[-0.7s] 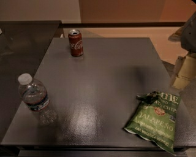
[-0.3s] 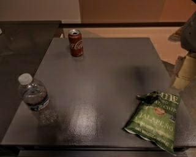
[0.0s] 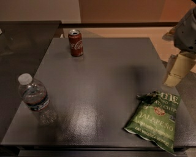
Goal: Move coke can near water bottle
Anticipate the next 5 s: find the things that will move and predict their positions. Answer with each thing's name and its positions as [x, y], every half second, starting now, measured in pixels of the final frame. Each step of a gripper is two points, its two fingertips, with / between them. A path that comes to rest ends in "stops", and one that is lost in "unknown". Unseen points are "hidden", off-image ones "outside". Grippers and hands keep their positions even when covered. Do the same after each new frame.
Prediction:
robot gripper: [167, 87]/[163, 38] [144, 81]/[147, 35] [124, 74]/[134, 33] [106, 66]/[122, 31] [92, 60]/[110, 30] [81, 54]/[100, 29] [76, 52]/[95, 29] [71, 49]/[89, 30] [68, 48]/[85, 31] [68, 45]/[78, 34] [70, 44]/[76, 37]

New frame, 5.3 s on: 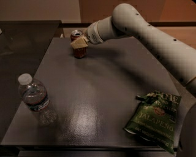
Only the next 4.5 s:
red coke can: [78, 44] [79, 47] [81, 52] [82, 61] [80, 69] [77, 78] [73, 86] [70, 92] [68, 95] [69, 97]
robot gripper: [72, 45]/[77, 37] [73, 49]/[78, 39] [76, 55]/[80, 43] [77, 65]/[79, 50] [76, 74]/[77, 57] [73, 84]/[73, 65] [70, 93]/[68, 72] [67, 100]/[64, 78] [65, 103]/[62, 82] [75, 118]/[61, 74]

